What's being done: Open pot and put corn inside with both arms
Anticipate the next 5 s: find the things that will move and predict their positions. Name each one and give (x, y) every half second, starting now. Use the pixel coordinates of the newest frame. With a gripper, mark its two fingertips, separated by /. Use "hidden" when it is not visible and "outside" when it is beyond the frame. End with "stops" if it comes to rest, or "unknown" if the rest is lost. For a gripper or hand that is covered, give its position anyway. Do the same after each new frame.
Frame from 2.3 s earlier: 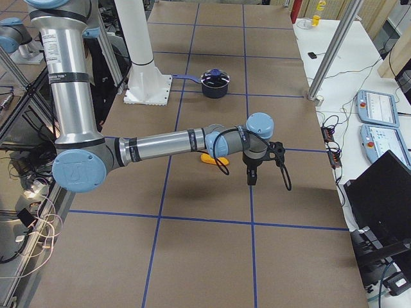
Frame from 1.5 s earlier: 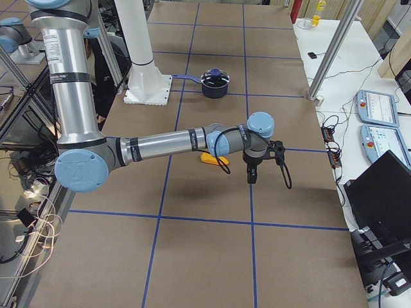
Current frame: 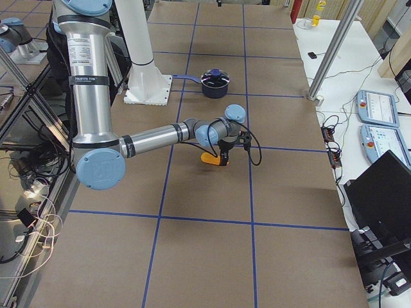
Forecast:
yellow corn cob: (215, 160) (215, 160) (215, 160) (215, 160) (215, 157) (219, 151) (227, 140) (232, 132) (235, 128) (236, 121) (238, 114)
robot's left gripper: (218, 2)/(220, 6) (216, 9)/(218, 15) (213, 23)/(215, 29) (215, 30)/(219, 37) (217, 36)/(221, 44) (221, 46)/(225, 53) (221, 58)/(225, 65) (219, 64)/(223, 72) (215, 68)/(219, 77) (213, 70)/(217, 78) (213, 72)/(215, 78)
robot's right gripper: (221, 149)/(221, 164) (218, 150)/(218, 165) (217, 151)/(217, 166) (216, 152)/(215, 165) (216, 153)/(216, 159) (218, 151)/(218, 157) (228, 139)/(228, 146) (234, 127)/(233, 133) (236, 124)/(235, 130) (236, 121)/(236, 127) (238, 119)/(237, 125)

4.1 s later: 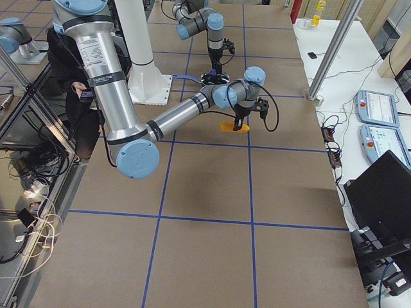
yellow corn cob: (235, 127) (236, 120) (238, 113) (237, 105) (229, 95) (222, 85) (216, 78) (215, 80) (214, 82) stops
glass lid with blue knob: (215, 78) (213, 74) (211, 71) (210, 66) (211, 57) (212, 48) (213, 42) (214, 41) (215, 41) stops
robot's left gripper: (214, 69)/(218, 77) (213, 71)/(216, 78) (213, 71)/(215, 77) (209, 58)/(210, 63) (212, 44)/(211, 49) (213, 39)/(212, 43) (214, 35)/(214, 40) (215, 33)/(214, 38) (215, 33)/(213, 38) (218, 35)/(216, 39) (221, 33)/(219, 38)
robot's right gripper: (236, 124)/(235, 130) (237, 121)/(236, 127) (238, 117)/(238, 123) (239, 99)/(238, 104) (229, 81)/(227, 86) (223, 76)/(221, 81) (216, 76)/(215, 80) (215, 74)/(213, 81) (230, 70)/(228, 82) (248, 80)/(247, 93) (257, 100)/(258, 115)

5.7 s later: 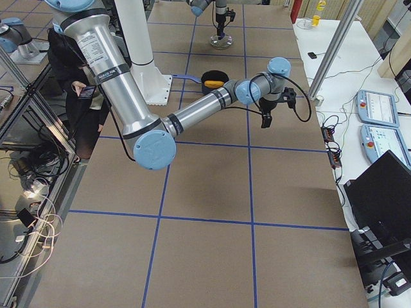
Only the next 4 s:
robot's left gripper: (222, 35)/(220, 39) (222, 35)/(220, 39) (222, 35)/(220, 39) (225, 29)/(223, 34) (229, 13)/(226, 17) outside outside stops
robot's right gripper: (261, 111)/(263, 127) (261, 112)/(263, 128) (261, 112)/(263, 128) (261, 114)/(263, 129) (257, 123)/(258, 139) (247, 133)/(249, 151) (233, 143)/(234, 161) (228, 156)/(226, 175) (230, 163)/(227, 183)

